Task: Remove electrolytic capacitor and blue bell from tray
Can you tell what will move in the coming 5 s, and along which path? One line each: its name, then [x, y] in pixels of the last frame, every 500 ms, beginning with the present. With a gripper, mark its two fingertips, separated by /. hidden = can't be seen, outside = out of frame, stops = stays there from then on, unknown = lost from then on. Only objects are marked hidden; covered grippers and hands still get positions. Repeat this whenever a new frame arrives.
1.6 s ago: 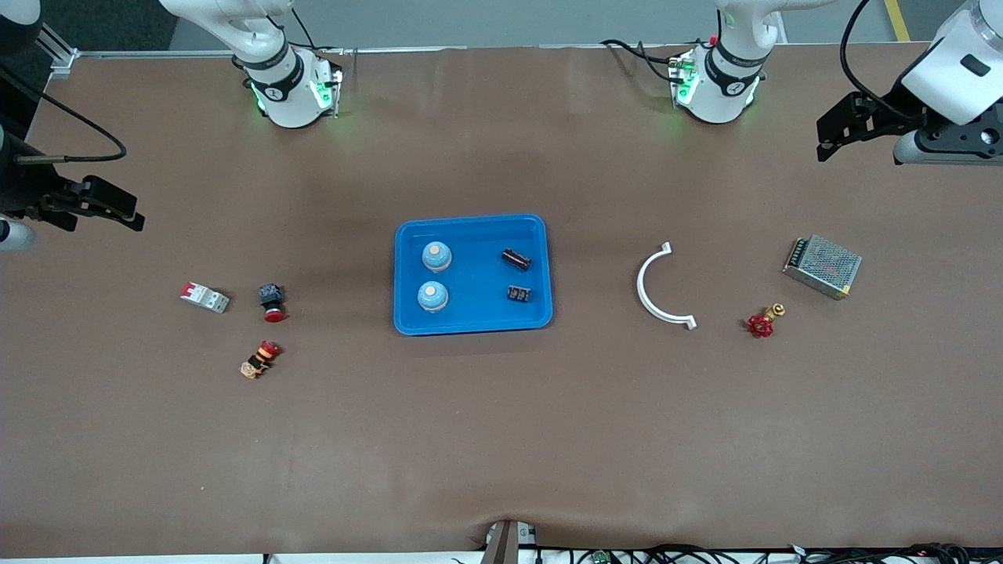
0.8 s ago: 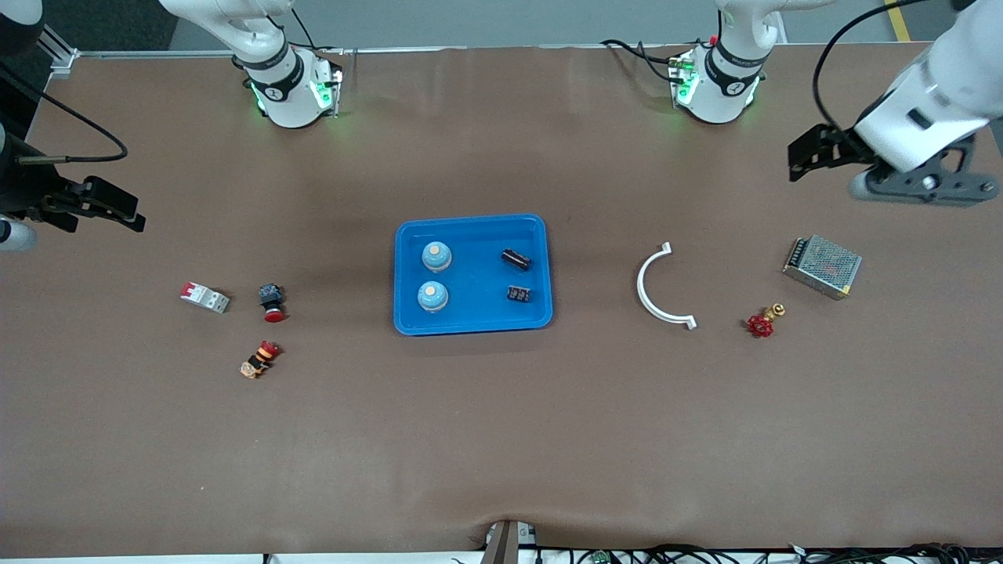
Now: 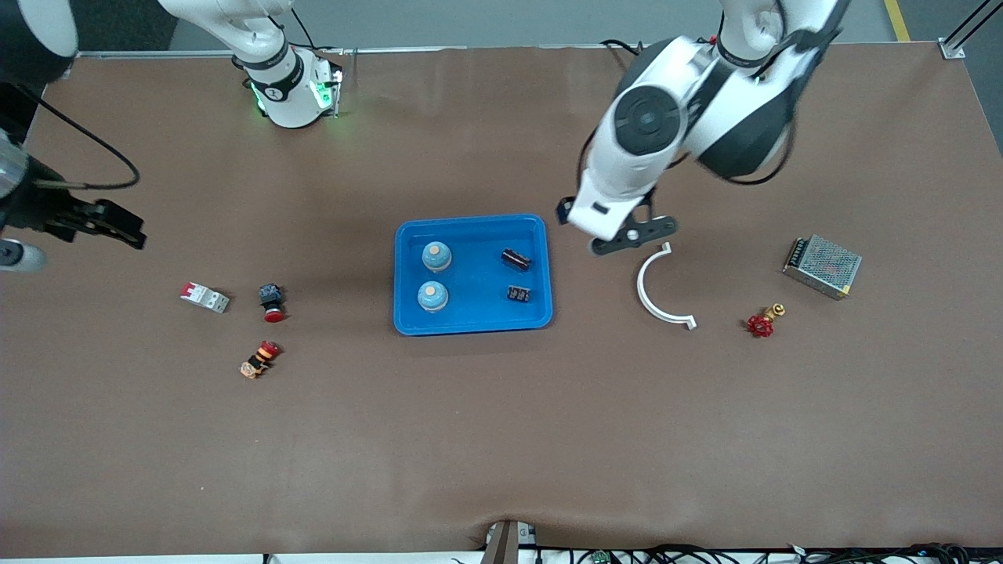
long dark cylindrical capacitor: [516, 258] hidden hidden hidden hidden hidden hidden hidden [690, 282] stops
robot's left gripper: [576, 219]/[625, 205] [513, 255]/[546, 229] [505, 265]/[525, 243] [507, 265]/[521, 249] [526, 265]/[535, 256] [613, 275]/[624, 265] [685, 279]/[696, 270] [692, 284]/[701, 275] [683, 289]/[700, 272] [663, 304]/[692, 274] [584, 299]/[609, 266]
robot's right gripper: [77, 236]/[140, 243] [228, 280]/[274, 301] [316, 292]/[353, 322] [368, 291]/[401, 321] [379, 293]/[410, 323] [403, 291]/[432, 320] [409, 290]/[436, 318] [411, 290]/[438, 317] [421, 283]/[447, 310] stops

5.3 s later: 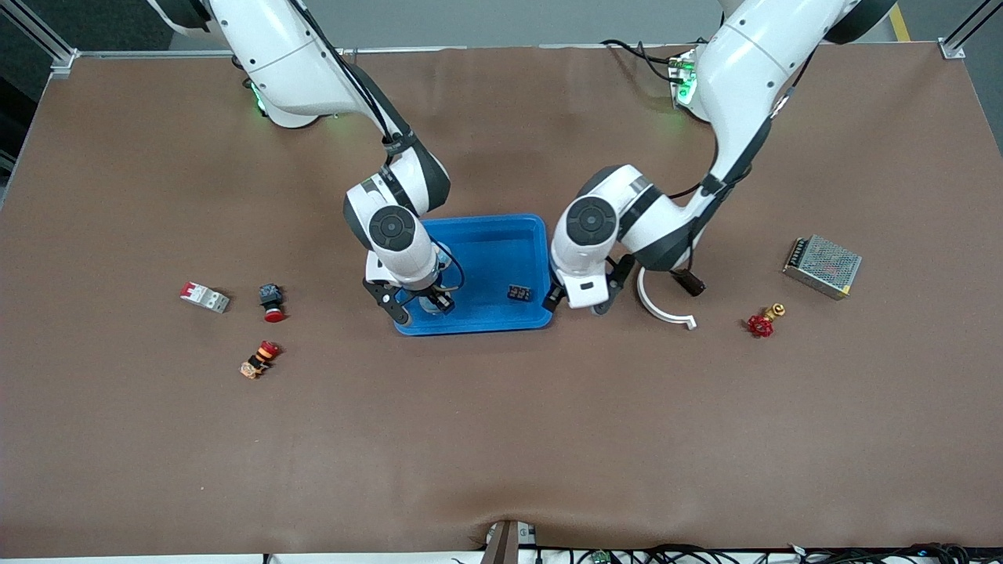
blue bell: [433, 296] [416, 296] [325, 293] [244, 312] [176, 331] [186, 337] [177, 345] [181, 346] stops
short black capacitor: [519, 293] [519, 293] [519, 293] [519, 293] [521, 293] [591, 302] [685, 302] [738, 297] [791, 292] [789, 287] [771, 283]
robot's left gripper: [552, 301]/[573, 266] [514, 289]/[532, 255] [514, 297]/[529, 262] [515, 302]/[528, 269] [519, 296]/[525, 284] [602, 298]/[610, 284] [687, 292]/[697, 279] [775, 287]/[787, 276] [798, 286]/[810, 276] [785, 288]/[797, 279] [763, 283]/[774, 273]
robot's right gripper: [426, 288]/[444, 306] [407, 285]/[429, 303] [305, 289]/[335, 302] [219, 307]/[253, 311] [160, 331]/[192, 329] [171, 340]/[201, 337] [162, 347]/[192, 344] [164, 346]/[193, 344] [171, 347]/[199, 346] stops

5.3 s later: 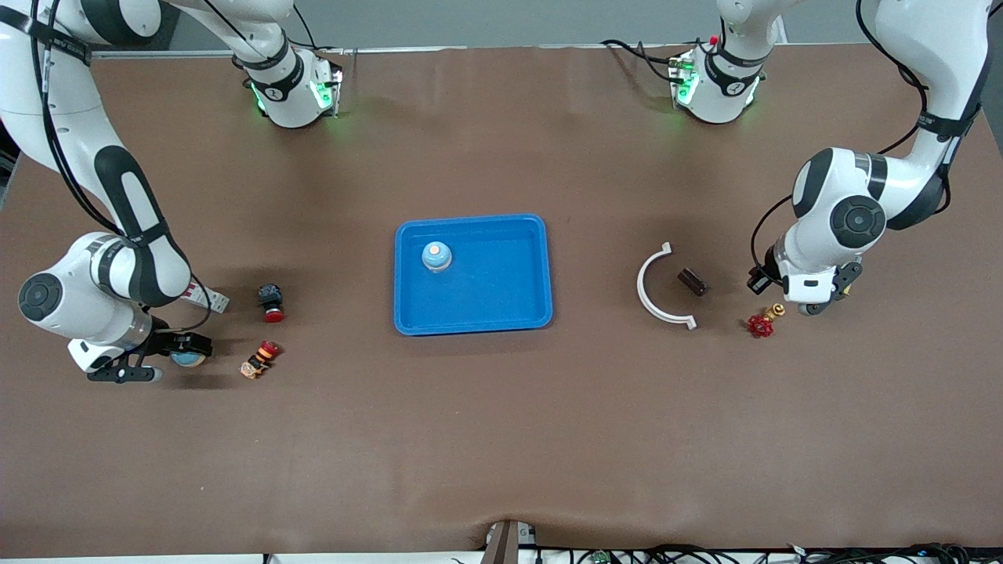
short black capacitor: [758, 282] [747, 279] [741, 282] stops
robot's left gripper: [755, 282]/[765, 271] [740, 279]/[750, 269] [737, 286]/[753, 270] [776, 313]/[811, 285] [809, 297]/[862, 276] [834, 273]/[897, 254] [817, 244]/[886, 228] [817, 199]/[883, 185] [824, 188]/[889, 174] [834, 195]/[900, 184] [832, 207]/[897, 196]
robot's right gripper: [168, 352]/[207, 352] [154, 354]/[194, 352] [195, 345]/[236, 350] [239, 333]/[280, 343] [271, 322]/[310, 337] [333, 306]/[370, 322] [362, 290]/[398, 307] [386, 279]/[421, 296] [395, 269]/[429, 285] [407, 263]/[440, 279] [415, 256]/[448, 272]

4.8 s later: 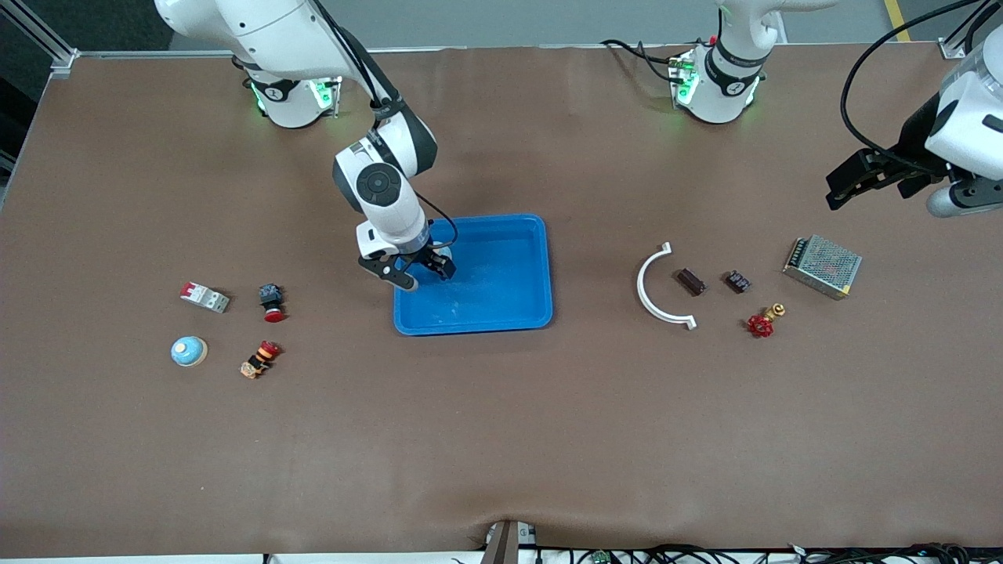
blue bell: [436, 255] [436, 255] [433, 256] [416, 257] [399, 259] [364, 256] [295, 245] [240, 230] [219, 223] [217, 228] [215, 232]
robot's right gripper: [411, 259]/[444, 275] [419, 252]/[452, 269] [420, 253]/[451, 269] [428, 254]/[450, 267] [413, 253]/[437, 267] [345, 264]/[372, 276] [266, 258]/[293, 265] [234, 234]/[261, 241] [186, 221]/[210, 226] [201, 229]/[224, 233] [199, 238]/[223, 242]

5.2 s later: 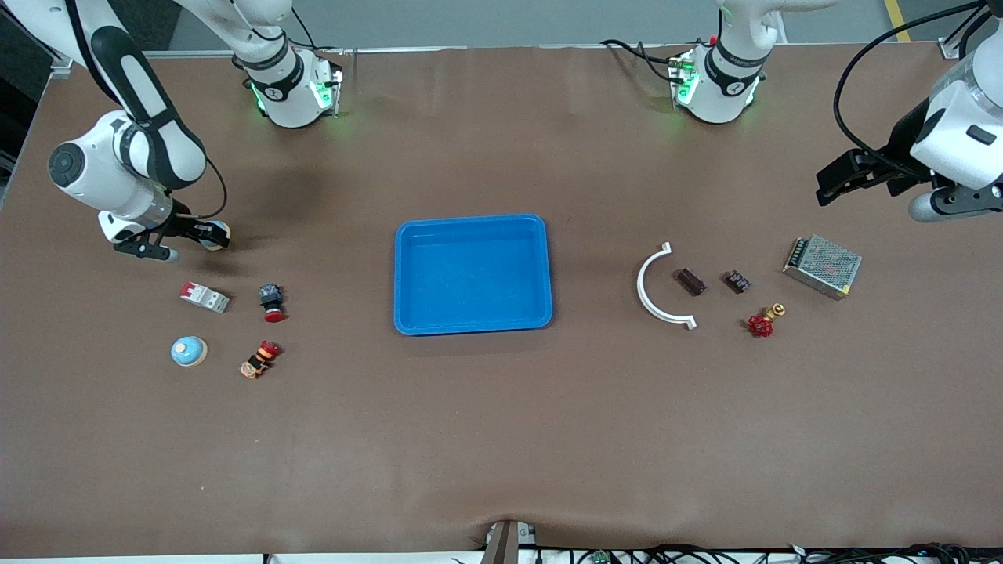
robot's right gripper: [201, 239]/[224, 243] [205, 240]/[228, 244] [217, 246]/[239, 250] [216, 245]/[239, 249] [216, 245]/[238, 249] [207, 238]/[239, 243] [164, 235]/[198, 236] [136, 255]/[181, 256] [161, 273]/[211, 274] [141, 275]/[196, 278] [78, 236]/[139, 244]

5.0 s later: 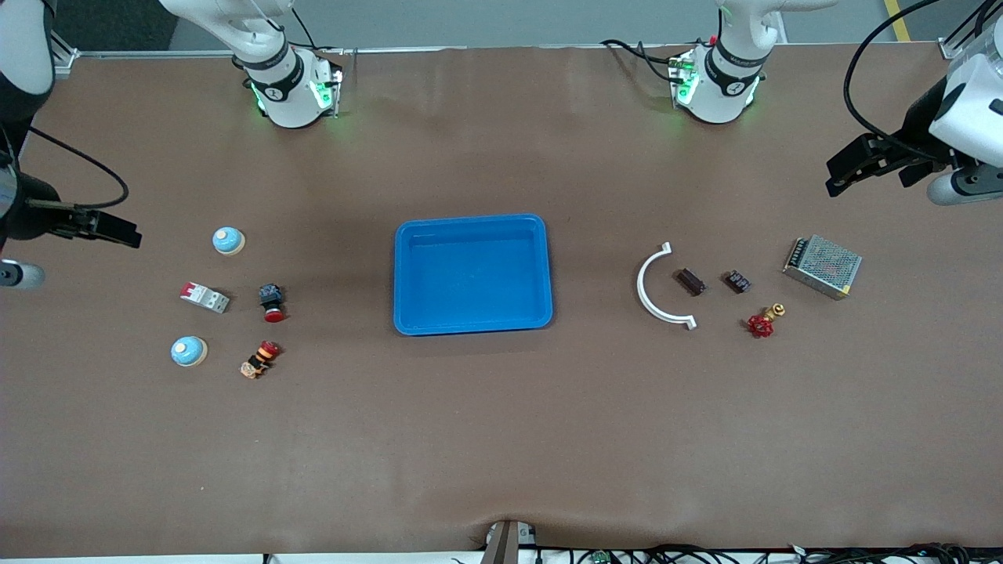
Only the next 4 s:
robot's left gripper: [832, 191]/[899, 182] [833, 187]/[900, 178] [833, 187]/[900, 178] [833, 187]/[901, 178] [833, 187]/[900, 178] [829, 185]/[896, 176] [827, 166]/[896, 158] [834, 159]/[903, 151] [838, 161]/[909, 155]
robot's right gripper: [77, 234]/[138, 242] [55, 207]/[118, 216] [49, 198]/[113, 207] [51, 185]/[114, 194] [36, 188]/[101, 196] [42, 197]/[107, 202] [65, 197]/[127, 200] stops

